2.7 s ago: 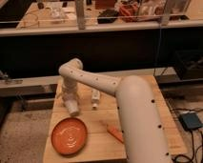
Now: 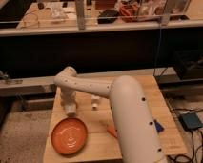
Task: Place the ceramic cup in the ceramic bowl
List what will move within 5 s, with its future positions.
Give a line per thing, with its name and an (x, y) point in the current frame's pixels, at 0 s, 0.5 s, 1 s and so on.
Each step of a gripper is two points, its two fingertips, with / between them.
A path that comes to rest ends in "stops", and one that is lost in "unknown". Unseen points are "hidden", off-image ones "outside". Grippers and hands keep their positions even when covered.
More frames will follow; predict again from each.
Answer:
white ceramic cup: (70, 106) (68, 105) (63, 102) (57, 99) (58, 111) (62, 127) (66, 131) (67, 132) (67, 133) (69, 135) (70, 137)
robot's right gripper: (69, 108)/(68, 108) (69, 108)/(68, 108) (61, 103)/(59, 103) (54, 100)/(52, 100) (57, 113)/(55, 113) (63, 130)/(61, 130) (64, 132)/(62, 132) (70, 133)/(59, 136) (76, 130)/(52, 137) (76, 129)/(52, 136) (77, 127)/(53, 134)

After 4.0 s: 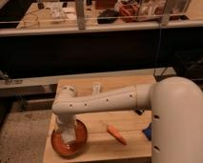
white ceramic cup: (67, 133) (69, 135) (70, 137) stops

